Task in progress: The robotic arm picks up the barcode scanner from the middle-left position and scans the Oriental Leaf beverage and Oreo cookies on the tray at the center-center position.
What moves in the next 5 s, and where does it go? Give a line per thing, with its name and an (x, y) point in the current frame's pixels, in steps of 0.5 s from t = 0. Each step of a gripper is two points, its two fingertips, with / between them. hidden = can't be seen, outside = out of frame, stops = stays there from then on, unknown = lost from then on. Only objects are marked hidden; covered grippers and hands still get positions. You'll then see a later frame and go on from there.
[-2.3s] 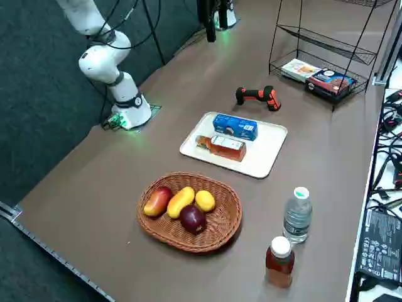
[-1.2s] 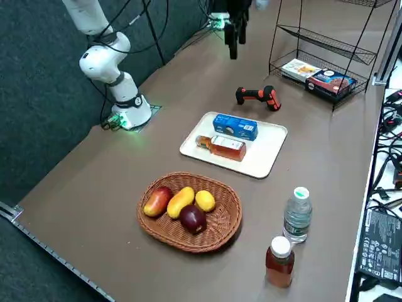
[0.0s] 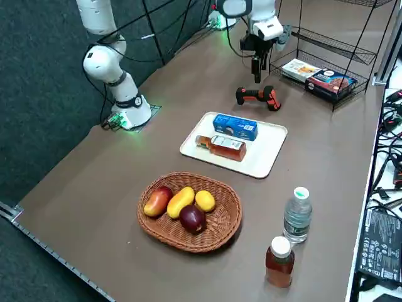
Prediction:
red and black barcode scanner: (259, 97) (259, 97) (259, 97) (259, 97) (257, 92) (255, 87) (253, 83) (247, 90) (241, 96) (237, 101) (236, 103)
gripper: (258, 82)/(264, 69) (254, 93)/(260, 81) (255, 96)/(261, 84) (255, 102)/(261, 90) (256, 101)/(260, 95) (256, 98)/(259, 93) (248, 87)/(252, 81) (237, 93)/(241, 86) (235, 103)/(239, 96) (233, 108)/(238, 101) (233, 110)/(237, 103)

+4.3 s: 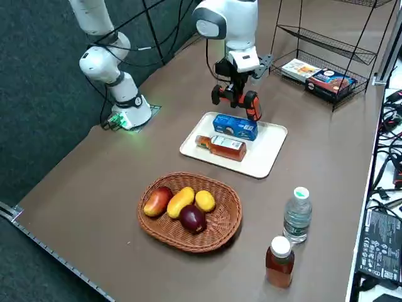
red and black barcode scanner: (237, 100) (236, 102) (236, 105) (235, 107) (234, 107) (234, 108) (233, 107) (233, 106) (232, 105) (230, 103) (226, 109)
gripper: (234, 107)/(238, 100) (233, 109)/(238, 102) (232, 111)/(237, 105) (232, 112)/(236, 105) (231, 114)/(235, 107) (231, 114)/(235, 107) (230, 113)/(235, 106) (229, 111)/(233, 105) (230, 110)/(234, 103) (227, 109)/(232, 102) (220, 120)/(225, 113)

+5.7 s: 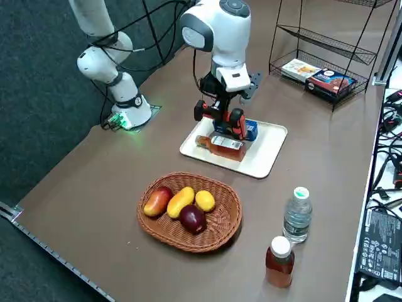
red and black barcode scanner: (221, 117) (220, 119) (219, 120) (220, 119) (221, 119) (225, 114) (237, 102) (245, 95) (251, 90) (252, 91) (252, 96)
gripper: (218, 123)/(223, 116) (217, 126)/(222, 119) (216, 126)/(221, 118) (216, 126)/(221, 119) (216, 127)/(221, 119) (223, 121)/(227, 113) (235, 108)/(238, 100) (244, 97)/(246, 90) (250, 91)/(252, 84) (250, 100)/(252, 94) (250, 101)/(253, 95)

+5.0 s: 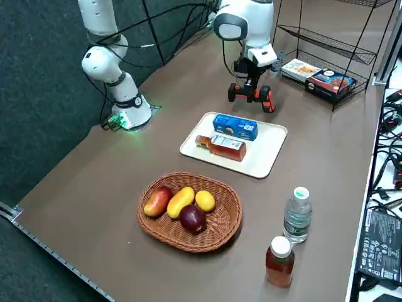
red and black barcode scanner: (252, 96) (254, 98) (256, 100) (257, 102) stops
gripper: (250, 101)/(253, 95) (253, 103)/(256, 97) (256, 104)/(259, 98) (254, 107)/(257, 101) (253, 108)/(256, 102) (251, 109)/(257, 97) (253, 107)/(259, 94) (255, 96)/(261, 83) (252, 78)/(261, 64) (252, 59)/(262, 45) (242, 40)/(254, 27)

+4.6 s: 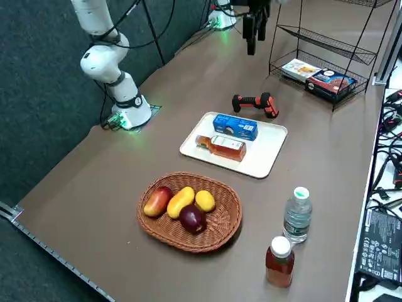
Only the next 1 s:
gripper: (251, 55)/(261, 42) (239, 37)/(251, 24) (226, 33)/(240, 21)

